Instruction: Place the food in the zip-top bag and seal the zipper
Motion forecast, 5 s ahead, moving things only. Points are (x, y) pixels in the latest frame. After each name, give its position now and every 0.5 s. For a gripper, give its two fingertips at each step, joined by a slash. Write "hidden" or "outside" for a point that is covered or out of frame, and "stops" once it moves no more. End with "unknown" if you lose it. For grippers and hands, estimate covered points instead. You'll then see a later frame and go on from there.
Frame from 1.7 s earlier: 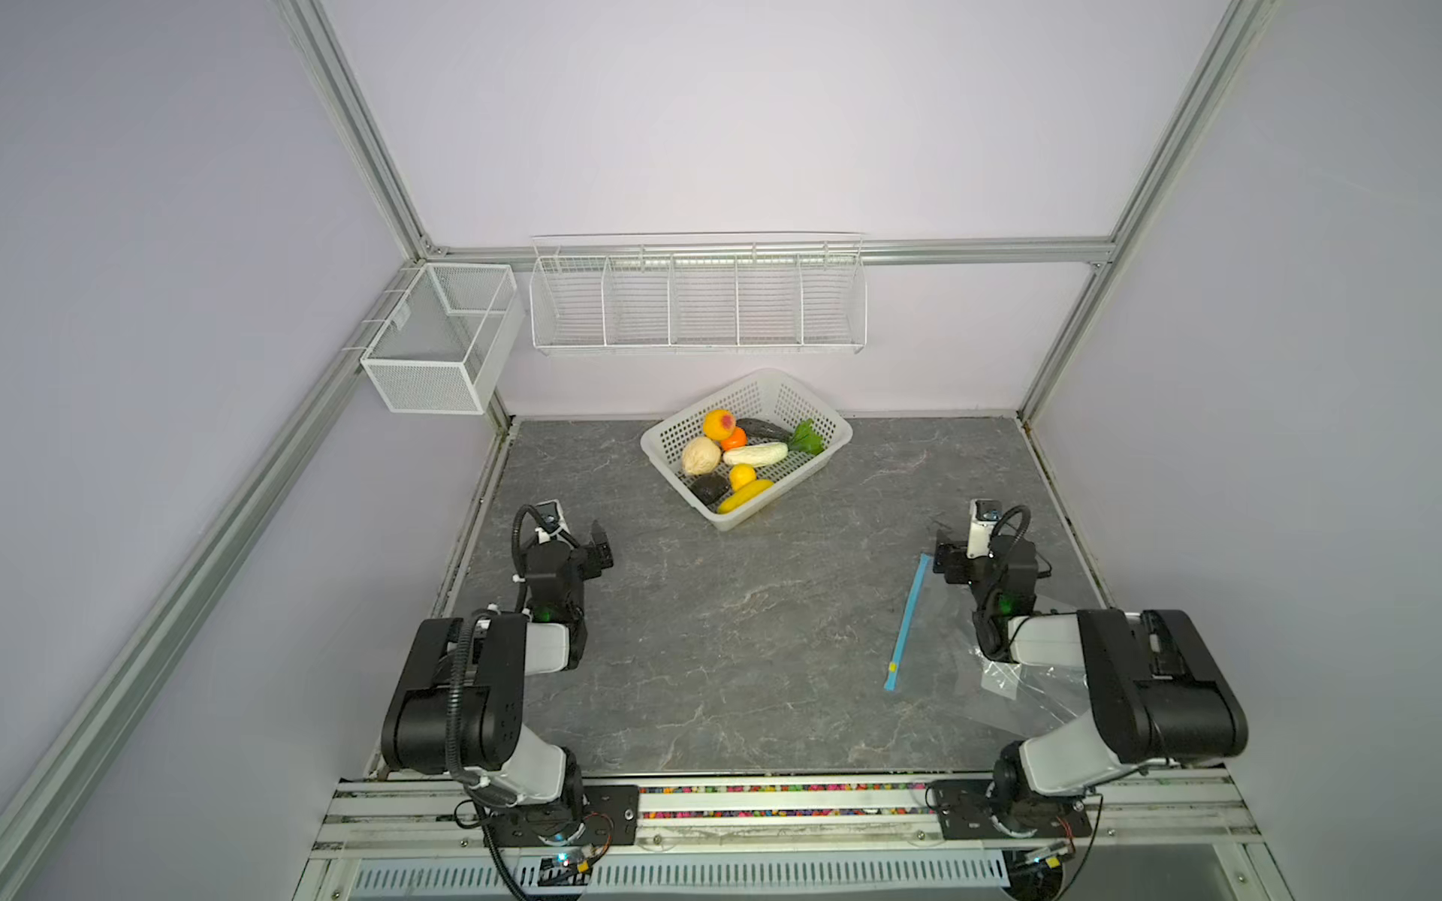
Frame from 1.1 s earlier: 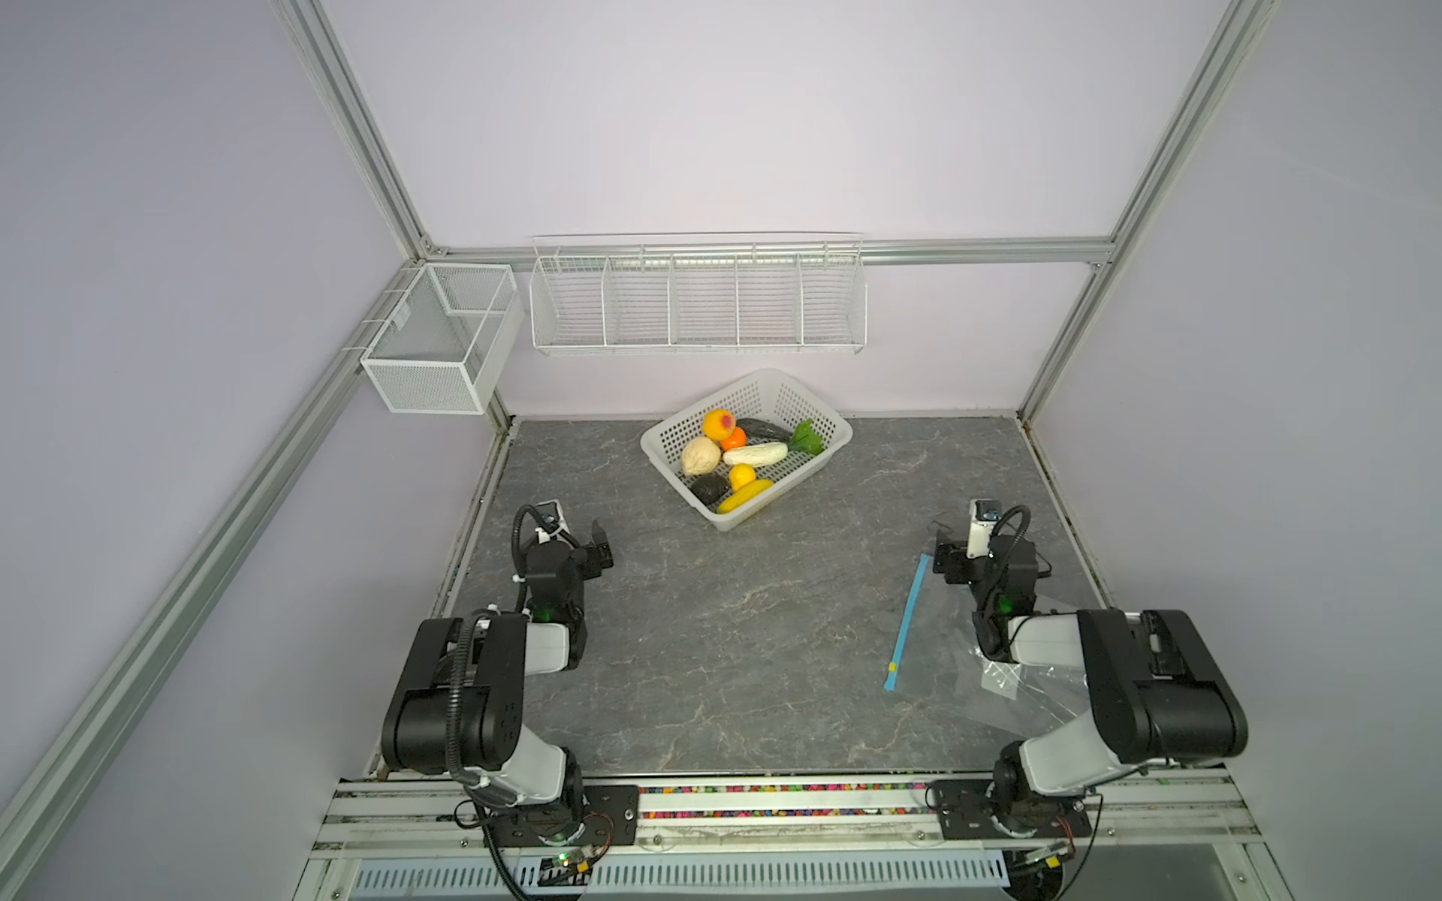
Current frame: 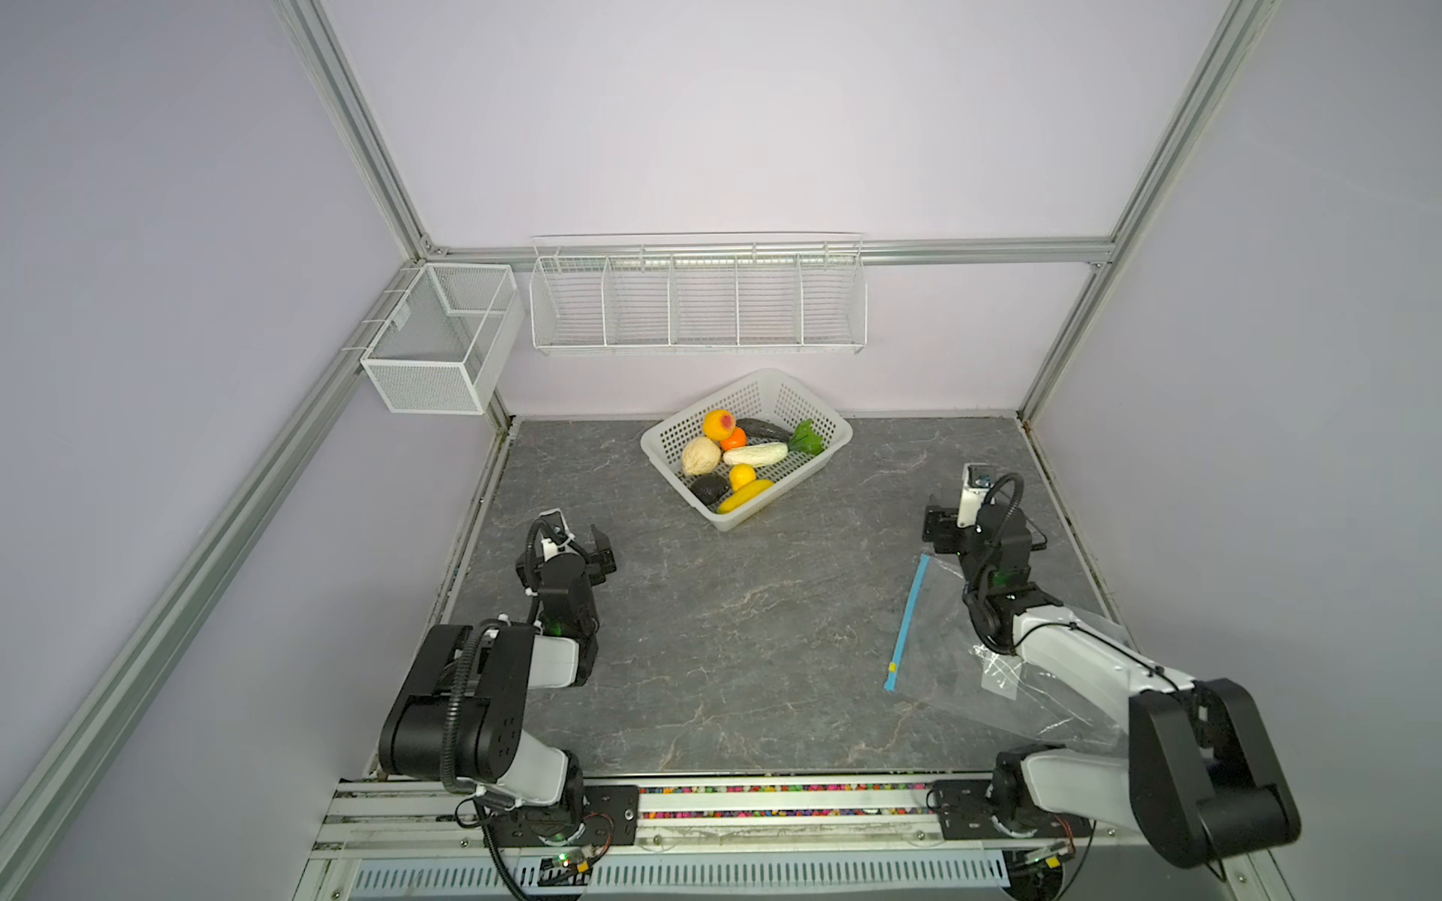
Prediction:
white perforated plastic basket: (746, 448) (746, 448) (747, 448) (746, 449) (743, 455) (741, 473) (739, 489) (738, 485) (740, 478) stops
cream round pear: (701, 455) (701, 455) (701, 455) (699, 456) (694, 461) (690, 475) (685, 488) (688, 481) (701, 469) stops
yellow-red peach: (719, 423) (719, 423) (719, 423) (718, 424) (716, 430) (718, 450) (721, 472) (725, 470) (739, 464) stops
small orange: (732, 439) (732, 439) (732, 439) (731, 440) (730, 445) (740, 462) (753, 481) (755, 481) (765, 479) stops
white radish with green leaves: (771, 450) (771, 450) (771, 450) (770, 451) (767, 458) (764, 481) (760, 502) stops
long dark eggplant: (766, 430) (766, 430) (766, 430) (765, 431) (764, 438) (767, 456) (772, 472) (776, 473) (788, 473) stops
dark avocado: (710, 489) (710, 489) (710, 489) (708, 490) (702, 496) (692, 512) (683, 527) (681, 521) (685, 507) stops
yellow lemon: (741, 475) (741, 475) (741, 475) (739, 476) (734, 483) (726, 502) (719, 519) (717, 516) (721, 506) stops
yellow corn cob: (743, 496) (743, 496) (743, 496) (743, 496) (737, 504) (725, 524) (715, 541) (710, 535) (708, 523) stops
left gripper: (595, 527)/(566, 532) (632, 503)/(611, 485) (670, 482)/(655, 460) (691, 477)/(679, 460) (682, 490)/(672, 475) (666, 503)/(659, 487) (660, 508)/(650, 489) (668, 488)/(656, 468) (672, 465)/(657, 445) (669, 456)/(653, 435) (660, 473)/(644, 450)
right gripper: (928, 505)/(955, 507) (862, 503)/(885, 502) (824, 492)/(843, 490) (811, 483)/(828, 481) (817, 479)/(831, 473) (821, 465)/(832, 453) (805, 465)/(817, 451) (799, 482)/(812, 465) (806, 491)/(817, 473) (811, 495)/(820, 476) (824, 495)/(833, 474)

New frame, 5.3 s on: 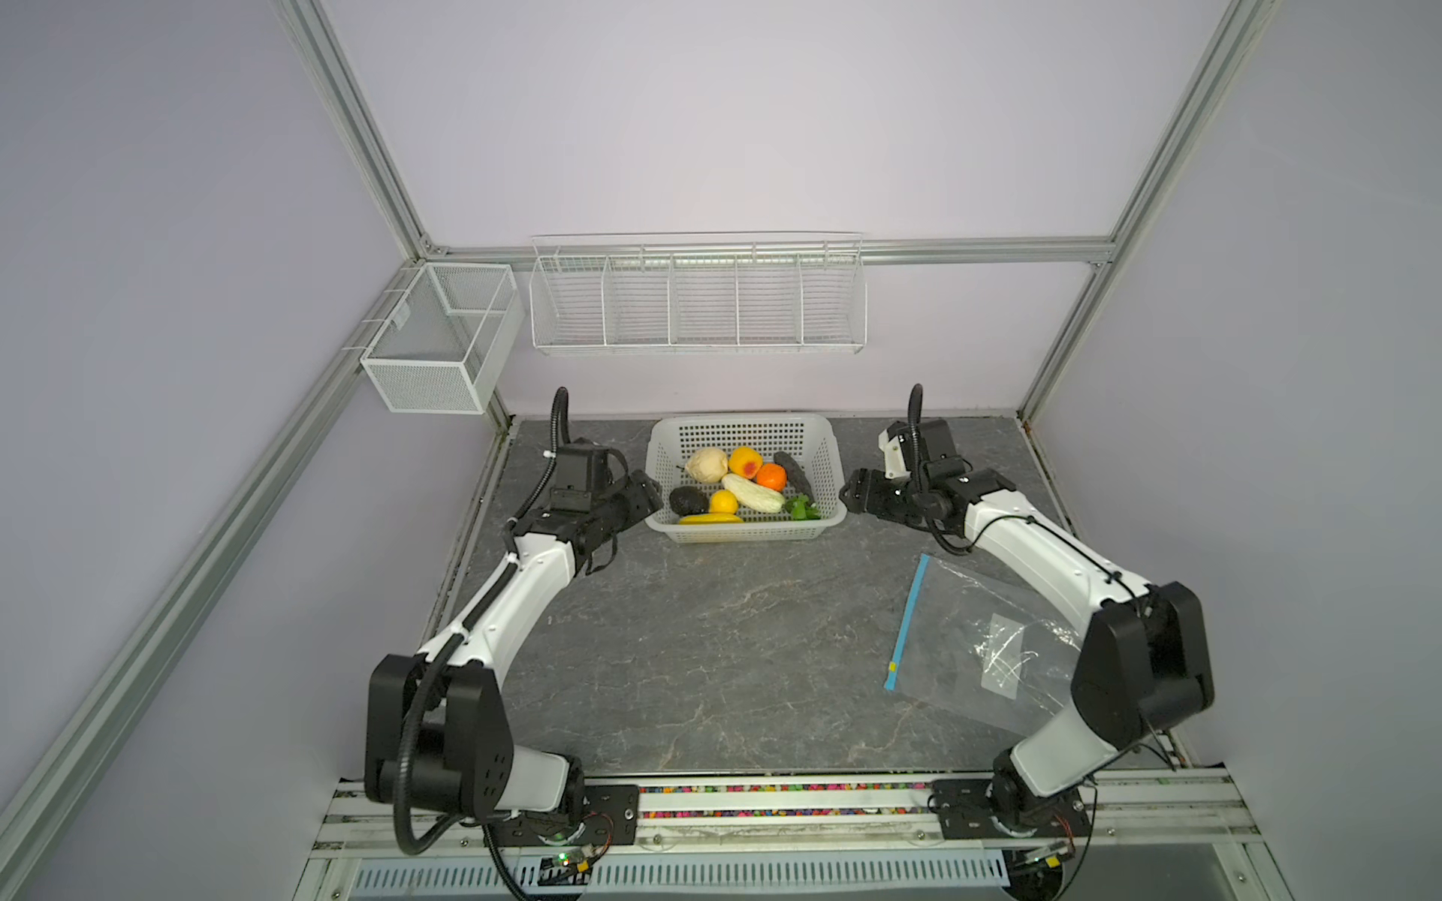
clear zip-top bag with blue zipper: (1014, 651) (1014, 651) (1014, 651) (1013, 651) (1007, 648) (983, 642) (952, 632) (930, 626) (919, 616) (916, 610) (912, 601)
left gripper: (662, 500)/(647, 475) (707, 559)/(696, 536) (717, 561)/(703, 541) (720, 561)/(706, 542) (724, 554)/(708, 536) (726, 556)/(710, 536) (731, 563)/(713, 547) (751, 568)/(736, 556) (794, 585)/(784, 575) (817, 583)/(812, 576) (824, 581)/(822, 575)
right gripper: (840, 498)/(849, 475) (906, 592)/(910, 568) (892, 613)/(908, 604) (892, 612)/(904, 606) (889, 610)/(895, 605) (871, 609)/(875, 602) (844, 612)/(847, 605) (827, 609)/(828, 602) (823, 598)/(823, 591) (825, 589)/(825, 582) (827, 575)/(827, 568)

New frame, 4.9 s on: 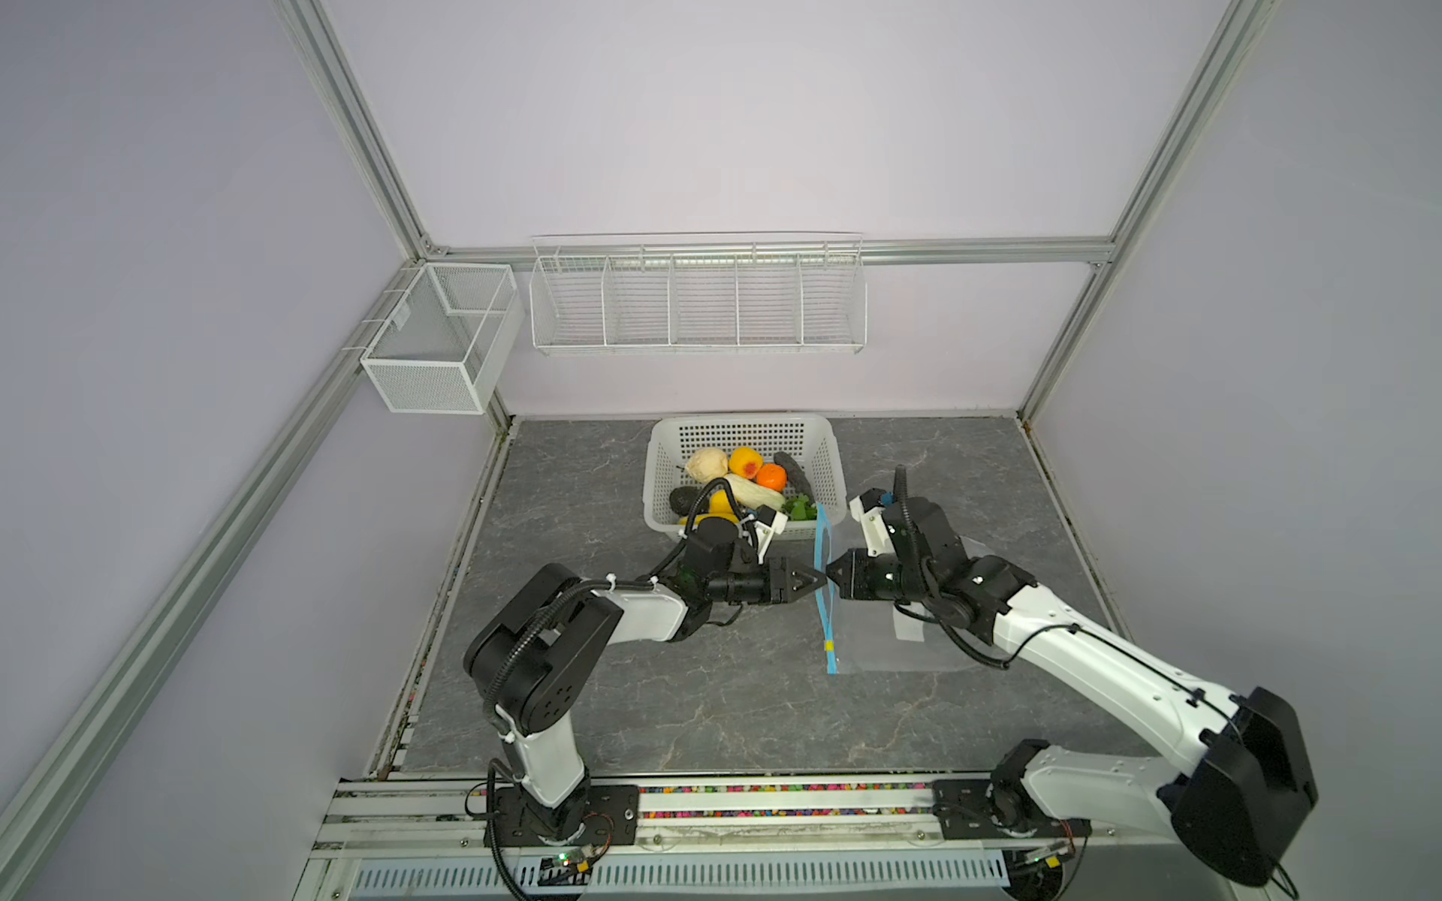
right gripper: (827, 574)/(827, 568) (829, 577)/(829, 570) (829, 579)/(829, 572) (834, 583)/(834, 577) (832, 596)/(834, 589) (832, 603)/(835, 596) (836, 599)/(838, 592) (839, 597)/(842, 590) stops

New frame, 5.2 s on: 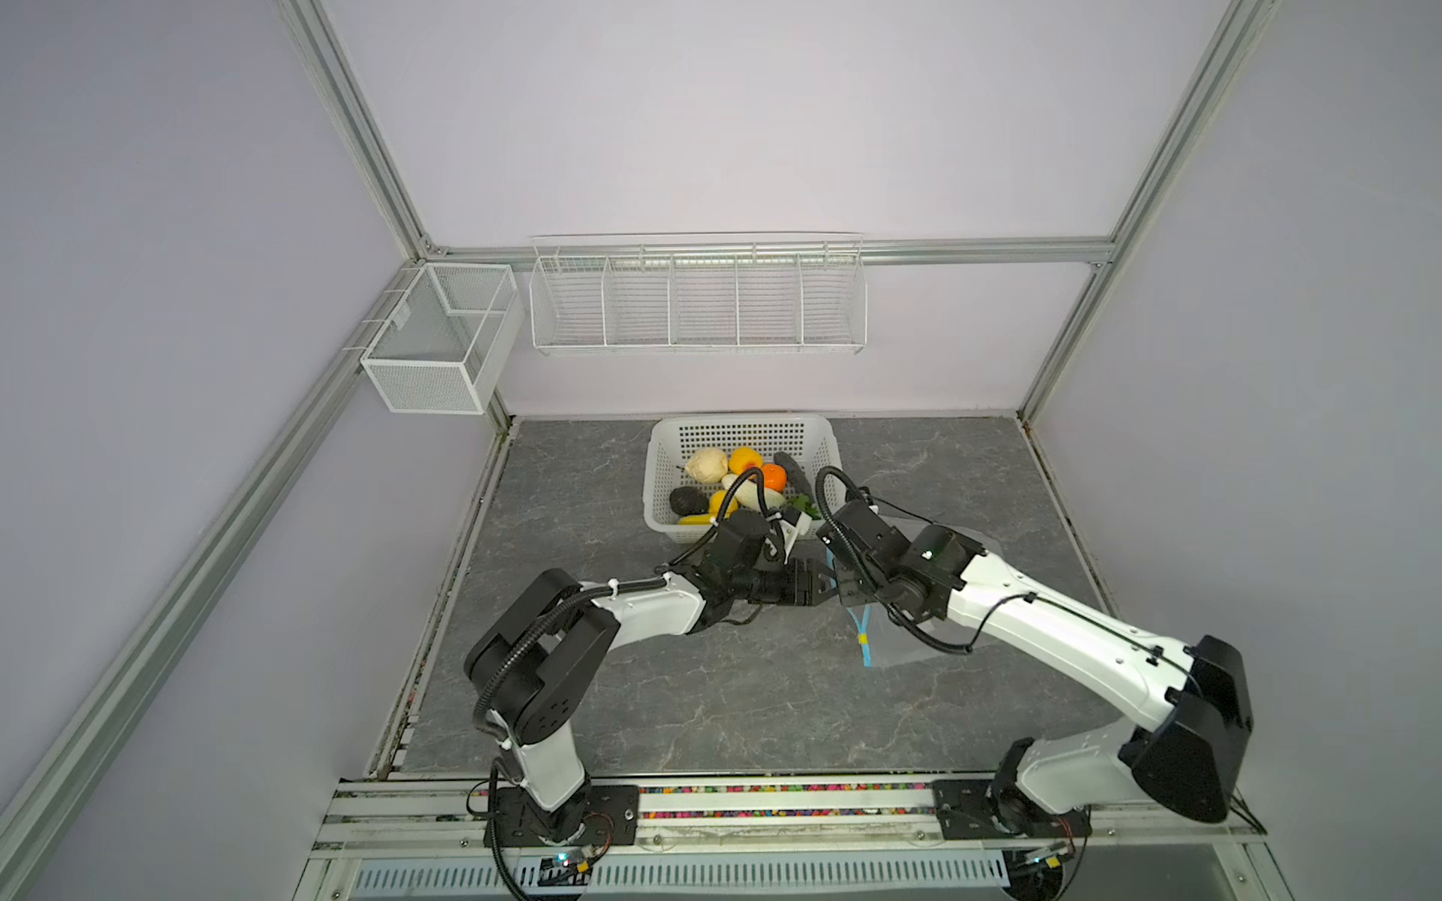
left gripper: (838, 586)/(838, 581) (838, 583)/(838, 579) (827, 579)/(827, 574) (812, 580)/(811, 575) (808, 578)/(805, 571) (805, 560)/(802, 552) (803, 543)/(798, 534) (777, 500)/(768, 481) (747, 480)/(736, 458) (730, 473)/(707, 460) (730, 468)/(702, 461)

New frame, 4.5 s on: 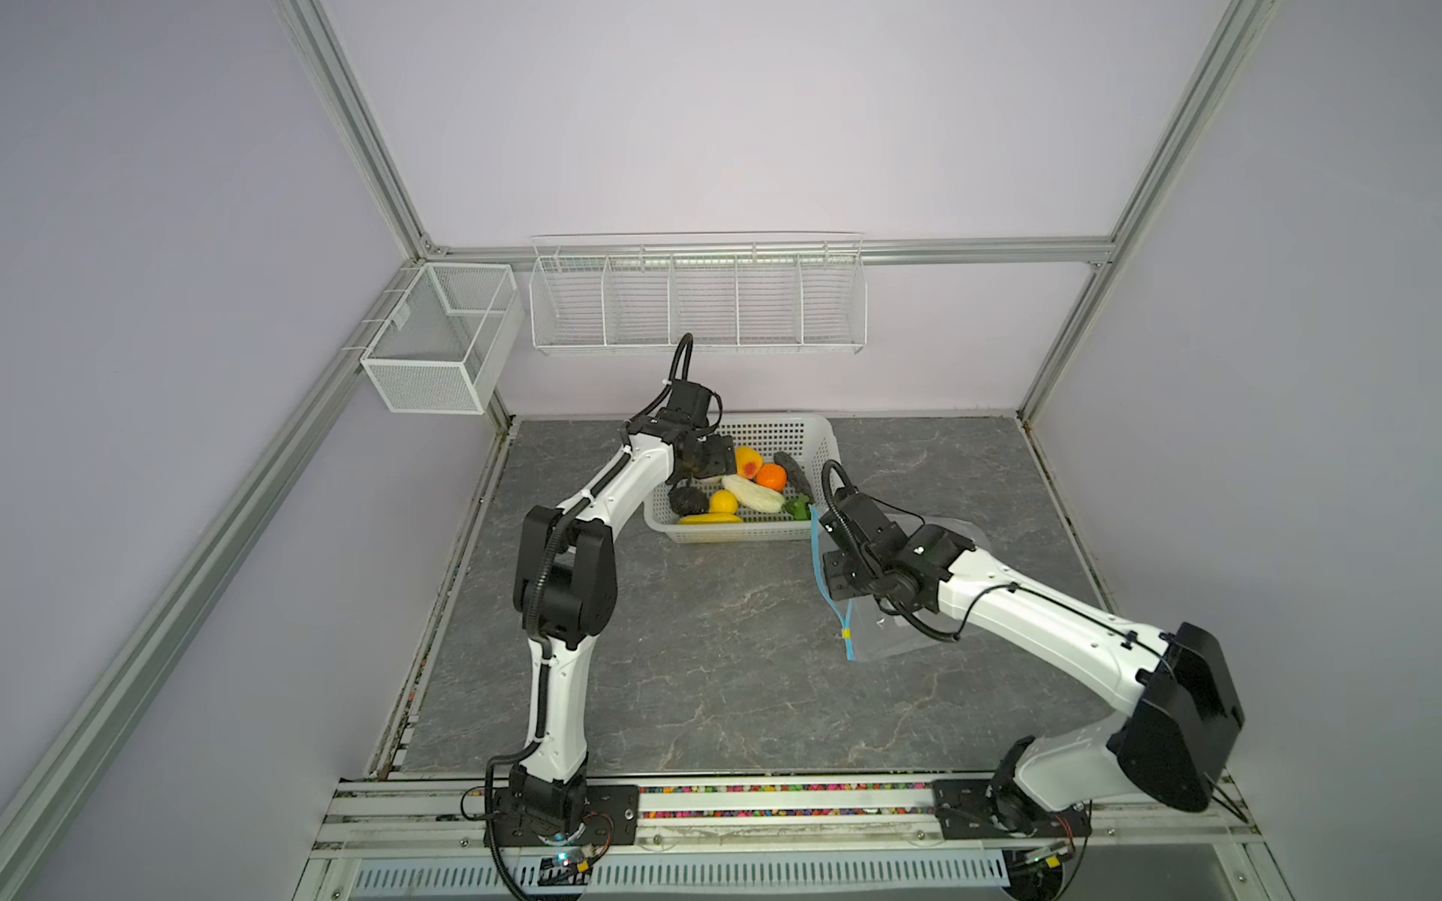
cream round pear: (707, 464) (707, 464) (707, 464) (707, 464) (707, 465) (705, 469) (703, 469) (703, 467) (713, 468) (734, 472) (778, 502)
left gripper: (730, 473)/(707, 460) (730, 468)/(703, 460) (730, 463)/(698, 461) (728, 466)/(694, 466) (727, 467)/(693, 467) (723, 471)/(691, 469) (721, 473)/(690, 469) (721, 472)/(691, 466) (730, 474)/(708, 463) (750, 481)/(741, 460) (796, 509)/(791, 487)
right gripper: (831, 588)/(834, 581) (831, 588)/(834, 581) (831, 588)/(834, 581) (831, 588)/(834, 581) (826, 590)/(829, 583) (825, 589)/(827, 583) (825, 587)/(827, 580) (825, 580)/(827, 573) (823, 568)/(826, 562) (820, 556)/(823, 549) (814, 544)/(816, 538)

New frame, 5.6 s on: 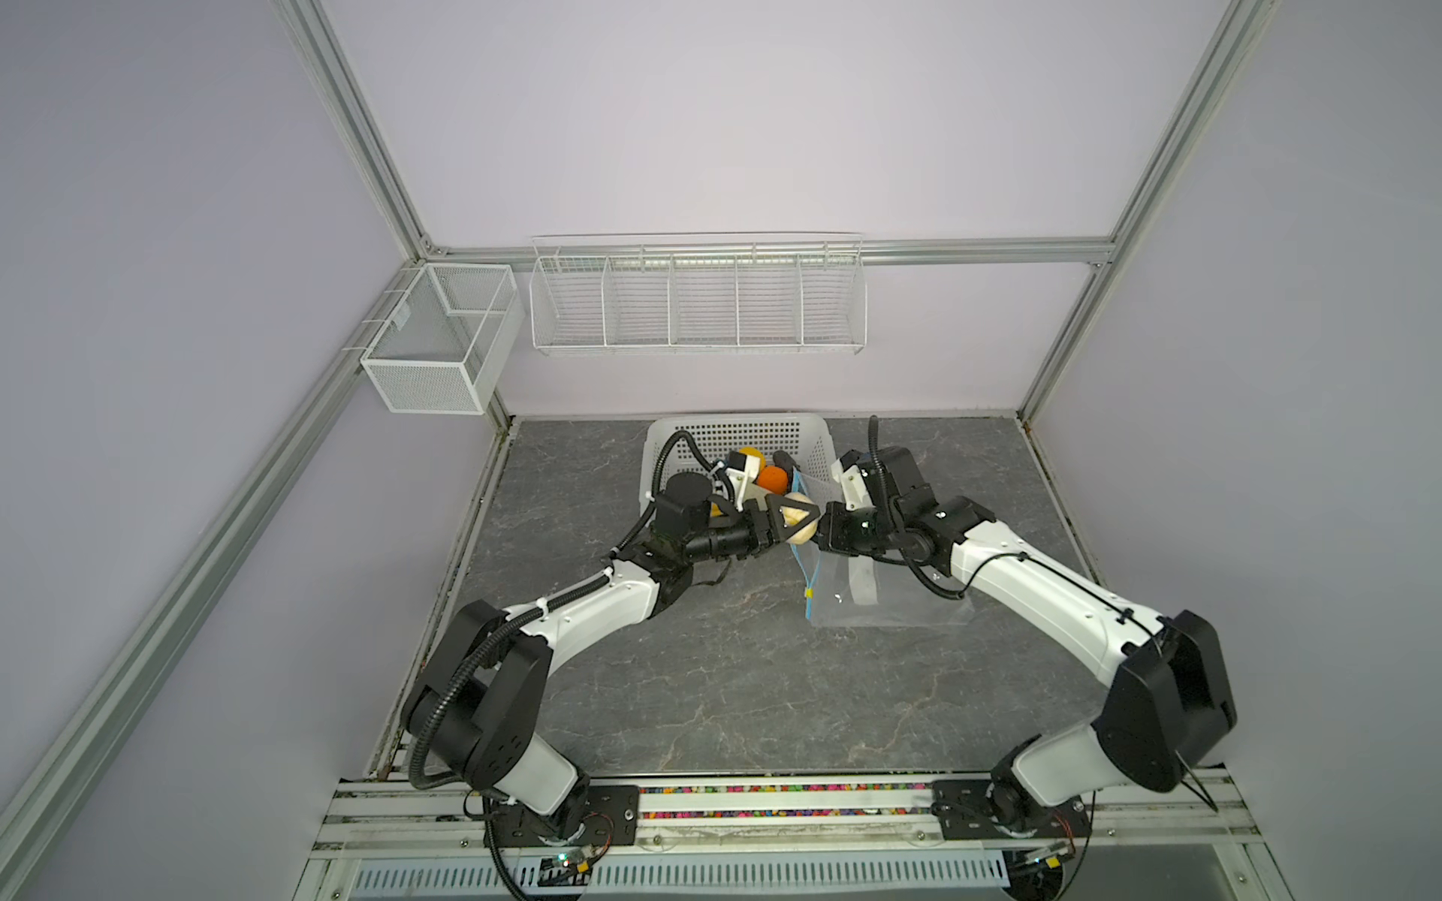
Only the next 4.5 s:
clear zip-top bag with blue zipper: (883, 561) (875, 557) (866, 554) (860, 552) (858, 551) stops
cream round pear: (798, 518) (792, 529) (785, 539) (780, 543) stops
left gripper: (813, 525)/(809, 502) (806, 534)/(802, 513) (799, 544)/(795, 523) (793, 547)/(791, 527) (793, 546)/(790, 527) (792, 545)/(788, 527) stops

